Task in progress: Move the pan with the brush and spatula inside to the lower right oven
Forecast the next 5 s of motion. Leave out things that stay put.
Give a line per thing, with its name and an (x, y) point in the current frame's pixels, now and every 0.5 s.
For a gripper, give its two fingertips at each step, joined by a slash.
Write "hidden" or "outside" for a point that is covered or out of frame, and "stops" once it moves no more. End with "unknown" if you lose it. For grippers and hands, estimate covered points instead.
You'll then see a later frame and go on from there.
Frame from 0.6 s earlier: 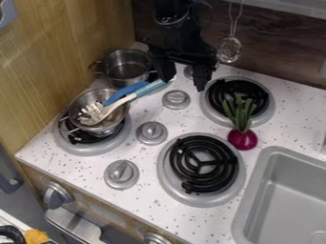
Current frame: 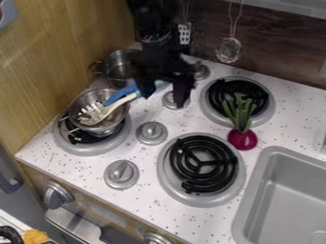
steel colander pan: (98, 112) (98, 112) (98, 112) (98, 112) (97, 112) (96, 112) (101, 115) (114, 121) (126, 127) (139, 133) (153, 135)
blue-handled spatula: (115, 99) (115, 99) (115, 99) (115, 99) (114, 99) (113, 98) (116, 100) (124, 104) (133, 109) (142, 112) (153, 114)
white brush with teal handle: (125, 100) (125, 100) (125, 100) (125, 100) (124, 100) (123, 99) (126, 100) (134, 104) (143, 108) (152, 112) (163, 111)
black robot gripper: (147, 98)/(180, 107) (134, 105)/(167, 115) (122, 113)/(154, 123) (110, 120)/(141, 131) (109, 122)/(133, 131) (112, 123)/(127, 130) (118, 125)/(127, 130) (129, 129)/(138, 134) (140, 133)/(148, 138) (152, 137)/(159, 142) (170, 141)/(177, 147)

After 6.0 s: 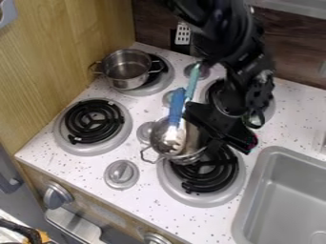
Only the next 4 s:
steel colander pan: (180, 140) (188, 144) (197, 145) (201, 143) (202, 143) (203, 141) stops
blue-handled spatula: (174, 117) (180, 119) (188, 124) (193, 127) stops
white brush with teal handle: (185, 111) (192, 114) (200, 118) (205, 118) (205, 119) (206, 119) stops
black robot gripper: (205, 150)/(212, 156) (213, 153)/(221, 160) (216, 155)/(234, 165) (211, 154)/(243, 169) (209, 153)/(246, 173) (207, 149)/(246, 168) (208, 143)/(247, 159) (200, 126)/(243, 146) (187, 104)/(237, 129)

